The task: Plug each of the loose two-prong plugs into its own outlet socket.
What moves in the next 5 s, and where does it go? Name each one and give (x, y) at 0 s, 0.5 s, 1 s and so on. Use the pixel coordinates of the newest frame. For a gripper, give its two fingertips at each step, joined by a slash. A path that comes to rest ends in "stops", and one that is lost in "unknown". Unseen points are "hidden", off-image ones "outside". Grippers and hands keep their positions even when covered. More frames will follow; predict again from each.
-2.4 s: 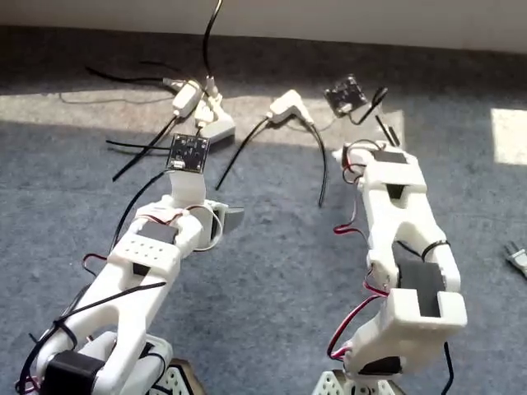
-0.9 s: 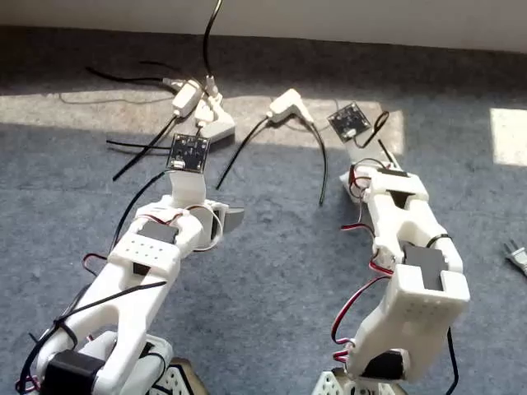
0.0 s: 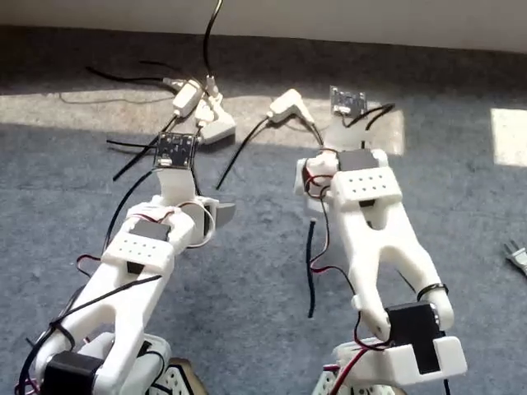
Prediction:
white outlet socket with black cord: (318, 202) (263, 203) (254, 203) stops
white two-prong plug with black cord: (520, 261) (520, 261) (520, 261) (520, 261) hidden hidden hidden (520, 261) hidden (483, 248) (409, 215)
left gripper: (236, 205)/(180, 213) (206, 185)/(154, 209) (192, 180)/(142, 210) (192, 180)/(142, 210) (192, 180)/(142, 210) (192, 180)/(142, 210) (192, 180)/(142, 210) (192, 180)/(142, 210) (192, 180)/(142, 210) (192, 180)/(142, 210) (184, 179)/(137, 211)
right gripper: (308, 201)/(332, 198) (253, 195)/(277, 202) (246, 189)/(272, 202) (371, 172)/(407, 175) (491, 244)/(517, 244) (511, 268)/(525, 265) (493, 219)/(521, 223) (489, 212)/(521, 217) (505, 260)/(525, 258) (490, 256)/(508, 251) (399, 221)/(417, 214)

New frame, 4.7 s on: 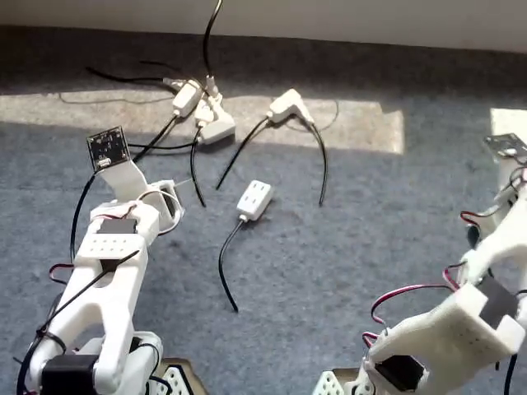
white two-prong plug with black cord: (483, 248) (359, 193) (291, 210) (223, 227) (155, 244) (156, 245) (156, 245) (156, 245) (162, 235) (179, 230) (177, 224)
left gripper: (192, 180)/(142, 210) (179, 179)/(133, 212) (134, 190)/(93, 227) (89, 202)/(52, 242) (44, 214)/(12, 258) (169, 234)/(114, 244) (188, 226)/(138, 249) (188, 230)/(145, 260) (183, 214)/(143, 251) (207, 196)/(164, 235) (200, 204)/(156, 232)
right gripper: (473, 246)/(492, 241) (349, 204)/(368, 197) (311, 181)/(333, 176) (272, 159)/(298, 154) (234, 136)/(263, 133) (417, 170)/(436, 170) (385, 240)/(399, 240) (379, 259)/(391, 259) stops

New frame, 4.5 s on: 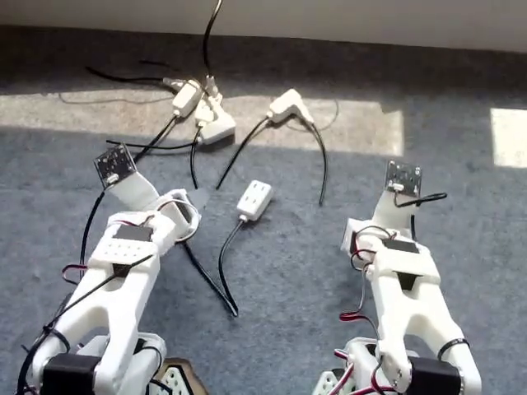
white two-prong plug with black cord: (179, 230) (177, 224) (176, 220) (176, 218) (178, 217) (185, 211) (193, 205) (192, 207) (191, 205) (183, 209) (180, 210)
left gripper: (207, 196)/(164, 235) (200, 204)/(156, 232) (197, 210)/(153, 232) (200, 212)/(161, 233) (204, 209)/(167, 228) (215, 194)/(176, 214) (226, 180)/(185, 200) (223, 184)/(182, 206) (203, 188)/(166, 211) (193, 189)/(164, 207) (194, 204)/(160, 217)
right gripper: (379, 259)/(391, 259) (379, 259)/(391, 259) (379, 259)/(391, 259) (377, 258)/(389, 258) (371, 251)/(383, 251) stops

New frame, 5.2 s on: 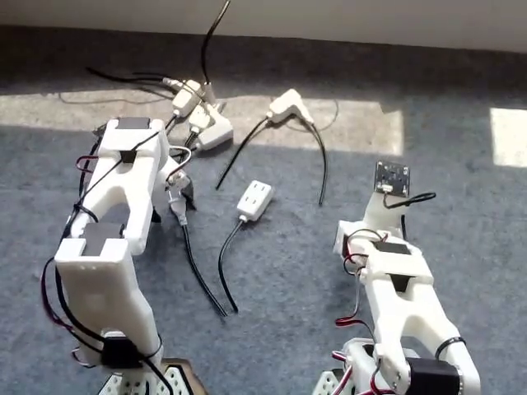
white two-prong plug with black cord: (179, 211) (180, 211) (180, 211) (183, 209) (187, 206) (192, 202) (190, 206) (185, 207) (180, 207) (175, 207) (170, 218)
left gripper: (194, 210)/(158, 221) (203, 213)/(168, 227) (205, 209)/(171, 223) (208, 200)/(173, 215) (212, 190)/(175, 206) (220, 184)/(181, 196) (225, 193)/(186, 203) (214, 198)/(180, 205) (200, 201)/(172, 207) (185, 204)/(163, 208) (181, 218)/(161, 219)

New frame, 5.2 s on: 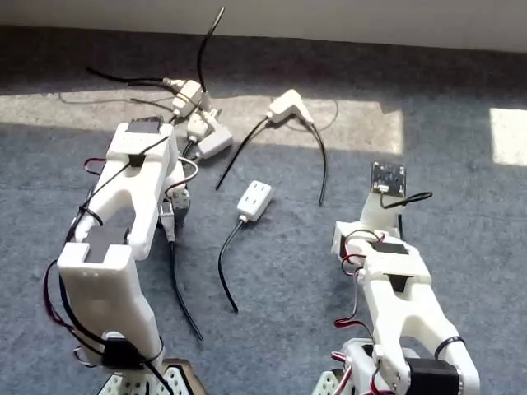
white two-prong plug with black cord: (168, 225) (167, 239) (172, 240) (175, 241) (174, 241) (172, 239) (170, 236) hidden hidden hidden (220, 176)
left gripper: (179, 226)/(159, 225) (177, 239)/(159, 235) (183, 239)/(163, 234) (187, 244)/(167, 237) (189, 252)/(169, 242) (183, 247)/(166, 238) (176, 241)/(164, 235) (172, 182)/(157, 178) (184, 162)/(167, 158) (206, 166)/(188, 165) (229, 171)/(209, 171)

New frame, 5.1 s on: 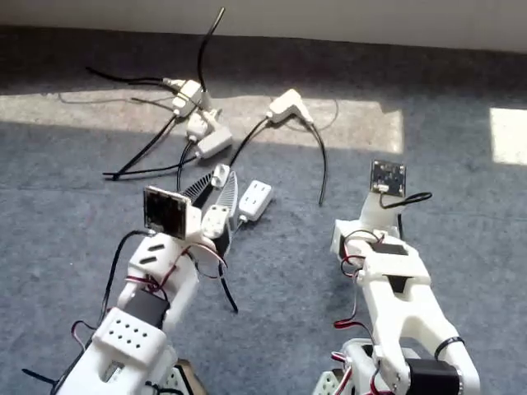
white two-prong plug with black cord: (220, 176) (240, 182) (256, 192) (266, 196) (260, 195) (253, 195) (246, 195) (234, 188) hidden (251, 183) (258, 188)
left gripper: (233, 172)/(213, 172) (252, 175)/(235, 172) (267, 195)/(253, 188) (275, 201)/(262, 192) (271, 200)/(256, 194) (264, 196)/(249, 192) (258, 191)/(242, 189) (244, 182)/(228, 180) (247, 171)/(231, 168) (256, 180)/(240, 177) (264, 183)/(249, 188)
right gripper: (367, 252)/(380, 252) (362, 176)/(373, 175) (282, 157)/(290, 159) (241, 195)/(248, 193) (251, 168)/(259, 167) (299, 176)/(308, 175) (354, 197)/(365, 197) (378, 228)/(391, 228) (373, 237)/(385, 237) stops

